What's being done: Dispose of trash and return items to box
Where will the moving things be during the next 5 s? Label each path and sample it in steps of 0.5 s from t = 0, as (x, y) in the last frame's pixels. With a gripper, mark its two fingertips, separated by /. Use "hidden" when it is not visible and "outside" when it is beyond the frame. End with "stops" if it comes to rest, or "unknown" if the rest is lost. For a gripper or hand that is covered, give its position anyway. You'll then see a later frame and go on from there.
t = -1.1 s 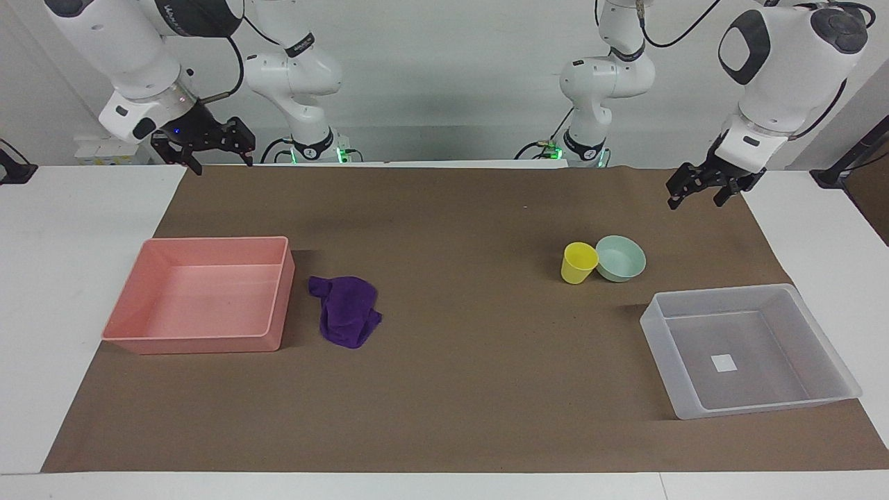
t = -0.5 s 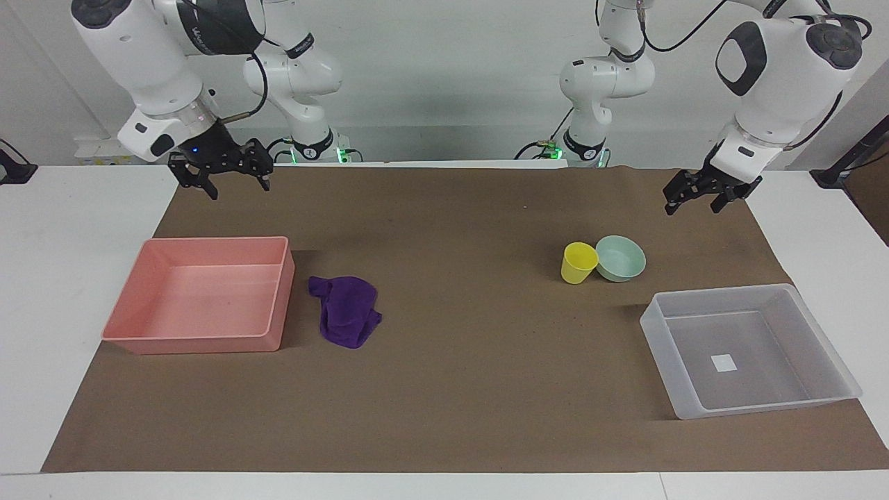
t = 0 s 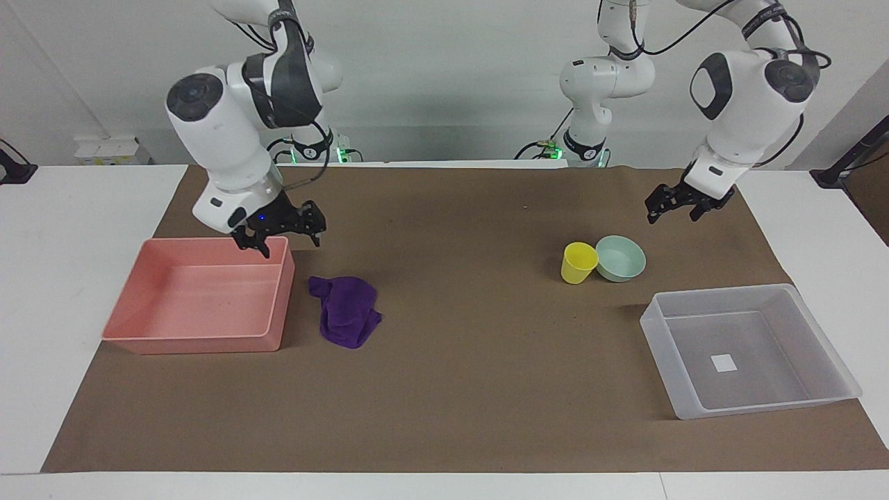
purple cloth: (347, 310) (348, 311) (349, 312) (338, 296) (273, 268) (230, 271) (225, 290) (229, 299) stops
pale green bowl: (620, 258) (617, 257) (623, 244) (674, 249) (716, 319) (716, 355) stops
yellow cup: (578, 262) (578, 262) (578, 262) (578, 262) (578, 262) (578, 262) (578, 262) (578, 262) (578, 262) (603, 261) (687, 274)
robot's left gripper: (647, 224)/(684, 221) (622, 249)/(646, 245) (632, 249)/(634, 249) (698, 226)/(700, 225) (747, 326)/(748, 326) (732, 352)/(740, 349) (700, 268)/(738, 258) (596, 250)/(630, 243) (576, 255)/(601, 248) (601, 268)/(602, 268) (708, 254)/(709, 254)
robot's right gripper: (279, 263)/(323, 253) (323, 307)/(362, 297) (341, 310)/(350, 307) (335, 290)/(337, 290) (266, 257)/(269, 256) (196, 250)/(198, 250) (211, 278)/(215, 278) (194, 270)/(229, 267) (189, 224)/(233, 219) (182, 182)/(228, 177) (188, 177)/(236, 173)

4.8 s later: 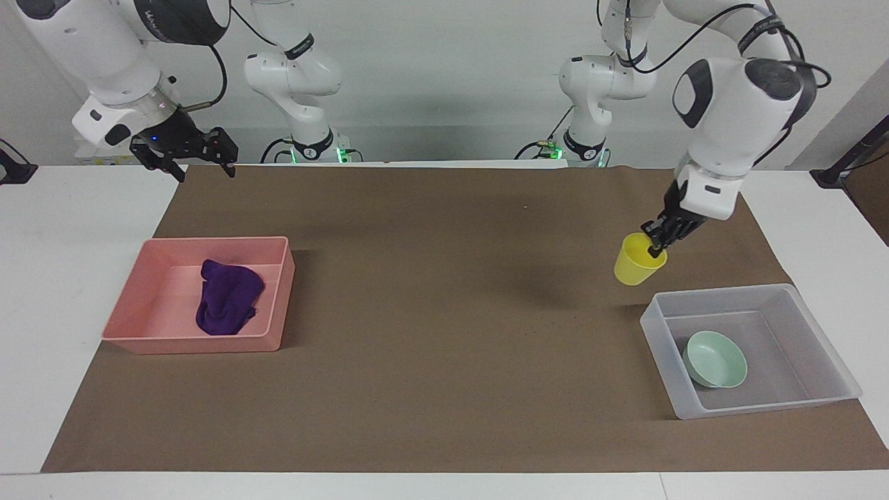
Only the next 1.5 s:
yellow cup: (639, 258) (729, 299) (719, 347) (714, 346)
robot's left gripper: (650, 256)/(651, 255) (757, 299)/(757, 298) (731, 339)/(732, 338) (737, 316)/(760, 305)

